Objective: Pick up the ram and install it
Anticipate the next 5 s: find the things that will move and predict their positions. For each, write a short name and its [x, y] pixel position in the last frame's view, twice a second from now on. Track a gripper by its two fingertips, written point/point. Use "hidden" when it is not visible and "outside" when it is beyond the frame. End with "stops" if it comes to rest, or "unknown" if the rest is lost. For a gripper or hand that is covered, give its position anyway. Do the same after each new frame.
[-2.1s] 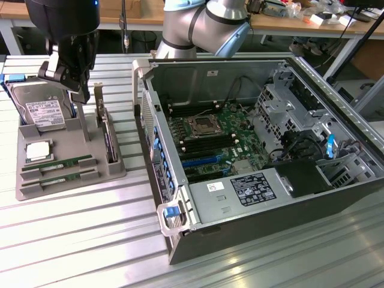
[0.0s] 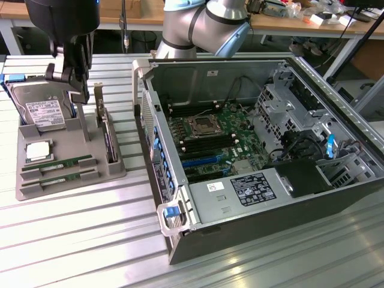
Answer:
gripper: [82, 99]/[82, 99] [82, 99]/[82, 99] [81, 99]/[81, 99] [81, 99]/[81, 100] [81, 100]/[81, 100] [81, 100]/[81, 100] [81, 99]/[81, 101] [82, 95]/[80, 104] [82, 97]/[81, 106] stops

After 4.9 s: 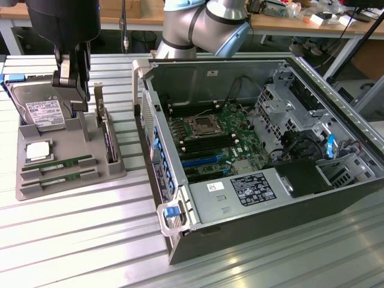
gripper: [83, 100]/[81, 108] [83, 101]/[82, 109] [83, 102]/[82, 110] [84, 103]/[82, 111] [84, 104]/[82, 112] [84, 105]/[83, 113] stops

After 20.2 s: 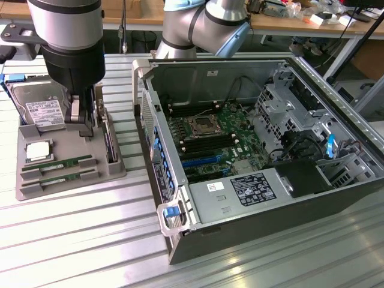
gripper: [89, 125]/[87, 134] [89, 126]/[88, 134] [89, 127]/[88, 135] [89, 128]/[88, 137] [89, 129]/[88, 137] [89, 129]/[88, 138] [87, 130]/[87, 138] [80, 131]/[81, 140] [74, 133]/[75, 141] [68, 134]/[69, 143] [65, 136]/[66, 145]

